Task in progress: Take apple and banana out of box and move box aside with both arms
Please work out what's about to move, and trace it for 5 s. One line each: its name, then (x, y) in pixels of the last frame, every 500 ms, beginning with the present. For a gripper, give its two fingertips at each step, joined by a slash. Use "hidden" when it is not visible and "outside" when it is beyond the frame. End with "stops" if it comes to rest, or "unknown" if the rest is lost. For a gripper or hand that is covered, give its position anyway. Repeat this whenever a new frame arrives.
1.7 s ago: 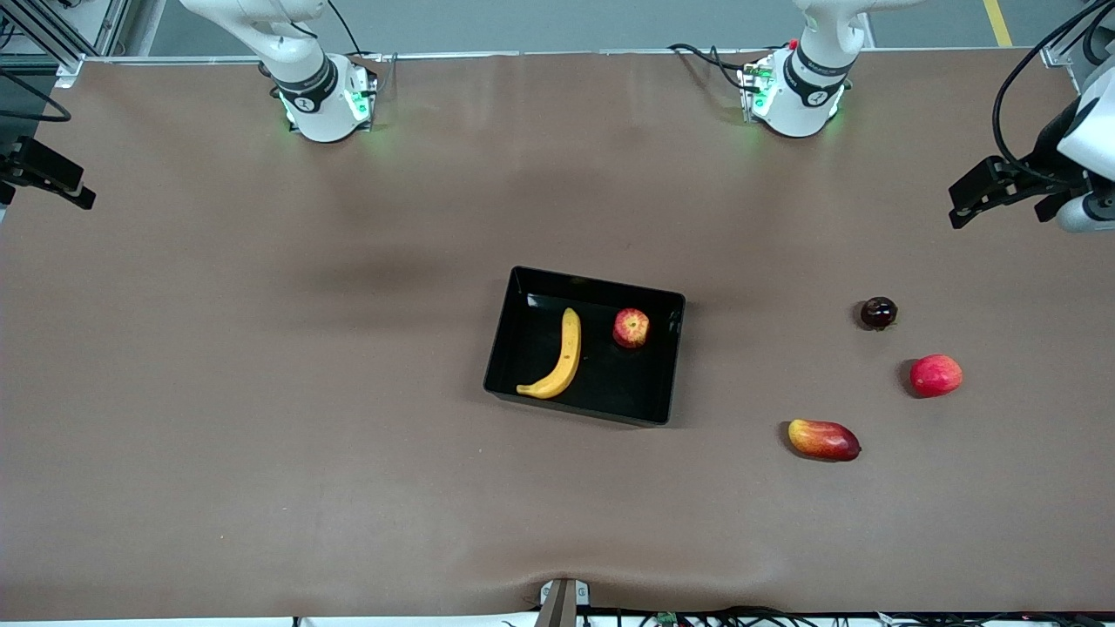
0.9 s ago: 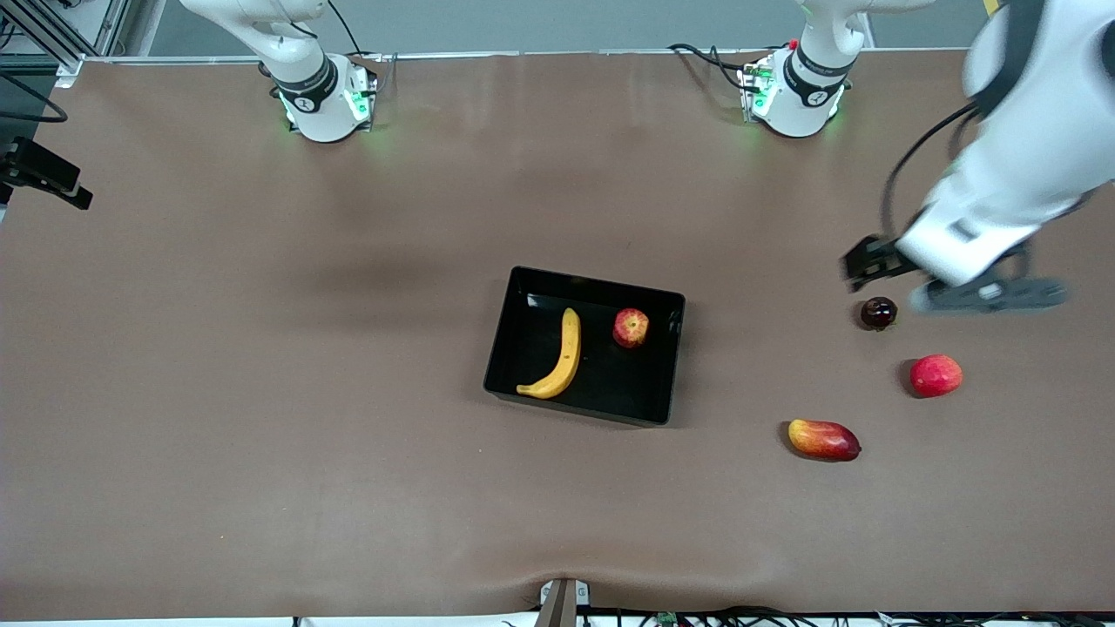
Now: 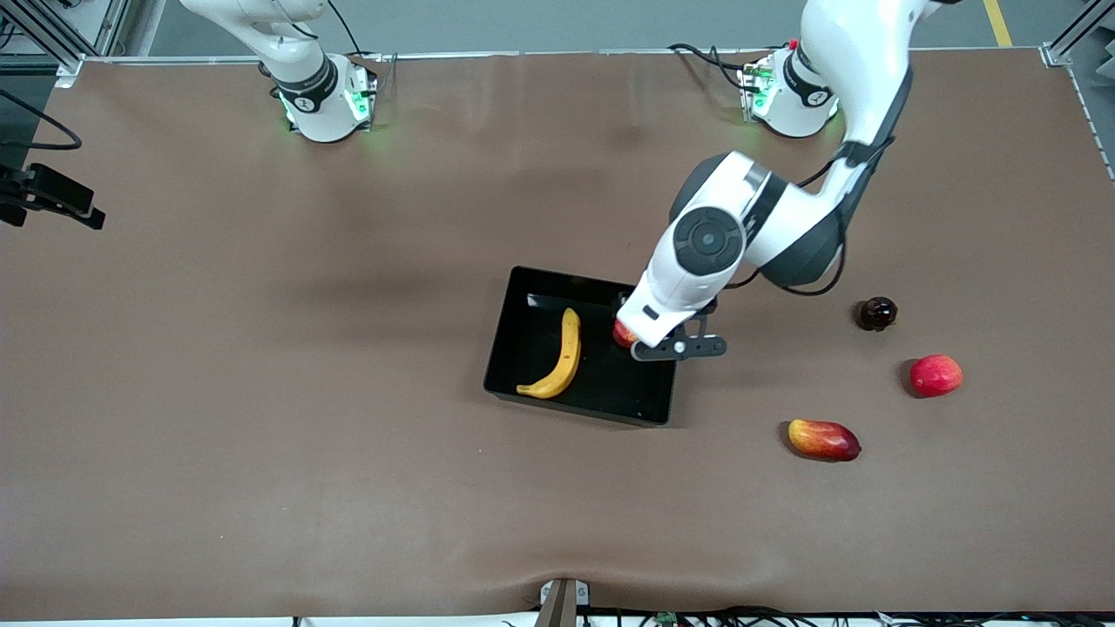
red-yellow apple: (631, 327) hidden hidden hidden hidden hidden (833, 359) (859, 362) (856, 359) stops
robot's left gripper: (630, 315)/(683, 312) (602, 329)/(651, 323) (600, 330)/(646, 322) (603, 330)/(648, 323) (608, 333)/(642, 328) (653, 353)/(692, 344) (795, 364)/(837, 355) (846, 371)/(884, 362) (837, 365)/(873, 357) (830, 360)/(865, 352) (829, 361)/(864, 354)
robot's right gripper: (26, 219)/(99, 222) (31, 222)/(103, 225) (37, 229)/(109, 232) (38, 229)/(109, 232) (39, 230)/(110, 233) stops

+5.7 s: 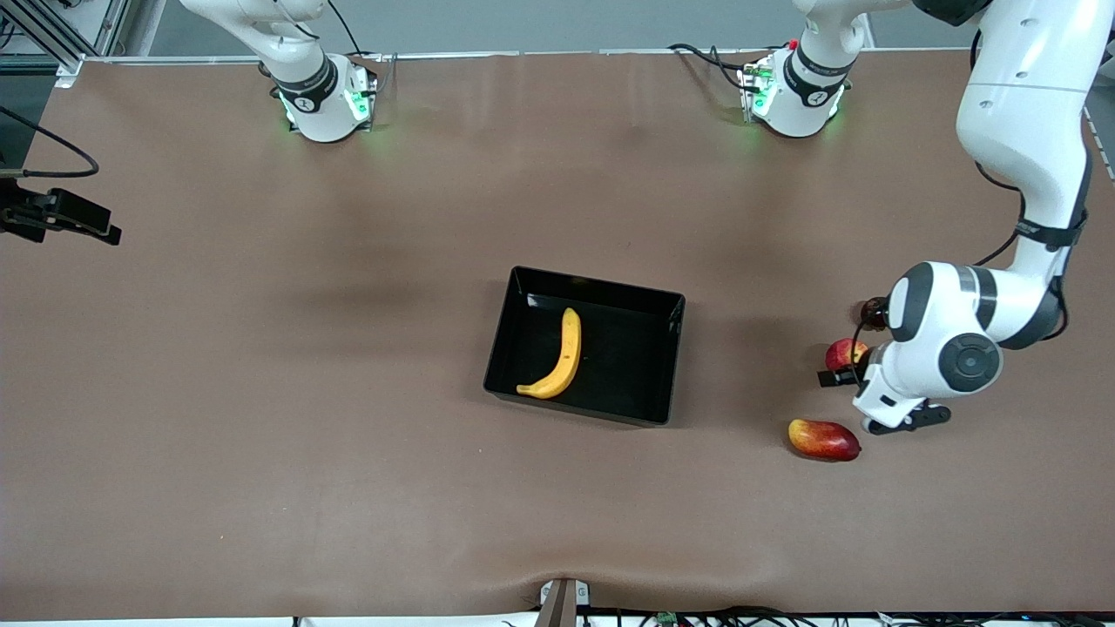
yellow banana: (559, 359) (559, 359) (559, 359) (559, 359) (559, 359) (559, 359) (558, 360) (549, 361) (564, 372) (656, 405) (838, 443)
robot's left gripper: (827, 376)/(874, 366) (823, 383)/(877, 375) (735, 365)/(789, 353) (624, 343)/(678, 338) (554, 337)/(604, 341) (538, 345)/(585, 351) (537, 340)/(573, 346) (549, 351)/(566, 356) (566, 360)/(585, 363) (649, 387)/(671, 387) (831, 430)/(853, 426)
robot's right gripper: (45, 235)/(115, 237) (46, 235)/(116, 237) (46, 235)/(116, 238) (46, 235)/(116, 238) (65, 260)/(131, 261) (122, 298)/(179, 298) (178, 315)/(231, 313) (237, 319)/(284, 315) (304, 320)/(349, 317) (424, 319)/(472, 320) (476, 330)/(522, 331)

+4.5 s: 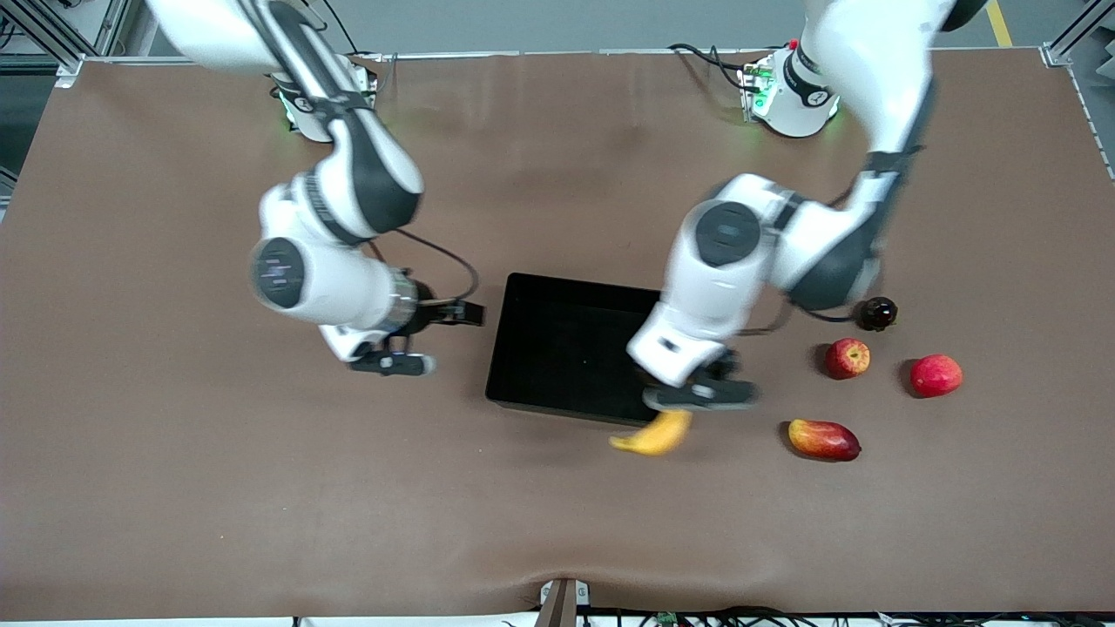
yellow banana: (664, 408) (849, 446) (902, 465) (913, 467) (914, 465) (907, 460) (900, 454) stops
black box: (585, 348) (585, 348) (585, 348) (561, 358) (488, 358) (374, 351) (259, 344) (236, 339) stops
robot's left gripper: (660, 389)/(682, 389) (838, 431)/(860, 427) (888, 452)/(906, 446) (913, 459)/(931, 453) (895, 449)/(913, 444) (883, 448)/(920, 436) (914, 464)/(966, 450) (965, 453)/(1027, 438) (986, 440)/(1046, 424) (990, 426)/(1053, 411) (976, 419)/(1039, 405)
robot's right gripper: (430, 318)/(478, 320) (476, 331)/(521, 332) (497, 337)/(508, 337) (493, 343)/(496, 343) (409, 349)/(412, 349) (249, 346)/(252, 346) (150, 335)/(153, 335) (137, 336)/(140, 336) (147, 329)/(151, 329) (106, 334)/(138, 331) (36, 380)/(94, 366)

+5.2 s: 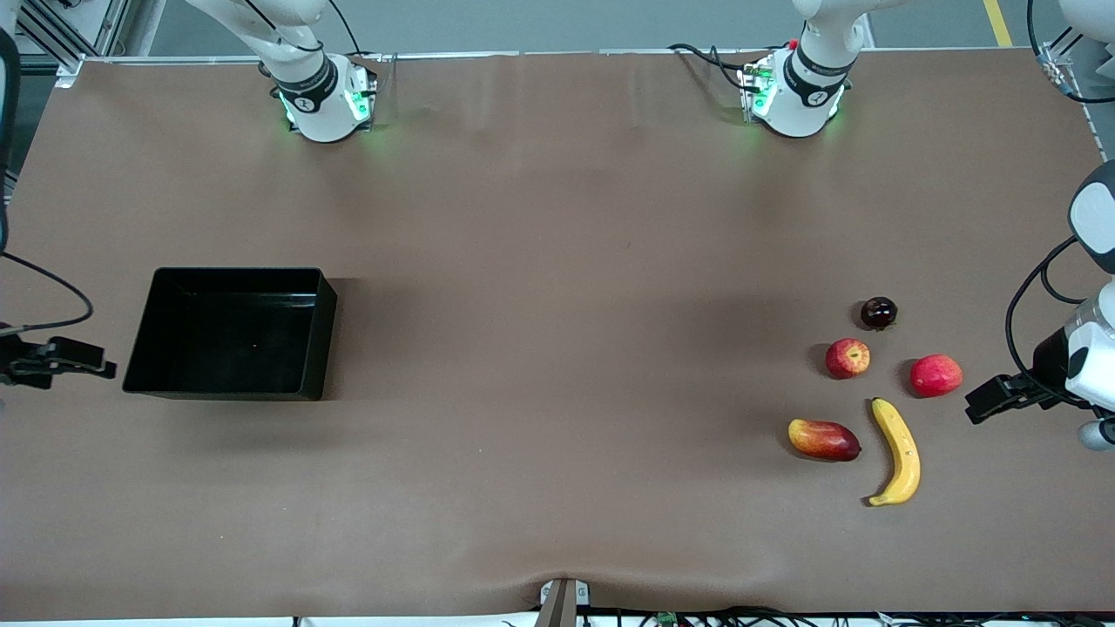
robot's left gripper: (974, 418)/(1037, 404) (969, 417)/(1032, 404) (966, 385)/(1033, 372) (965, 350)/(1033, 337) (963, 314)/(1033, 302) (954, 283)/(1028, 274) (943, 258)/(1016, 249) (933, 254)/(1005, 248) stops
robot's right gripper: (52, 382)/(112, 372) (67, 308)/(128, 306) (28, 202)/(95, 205) (52, 171)/(128, 175) (32, 185)/(110, 183) stops

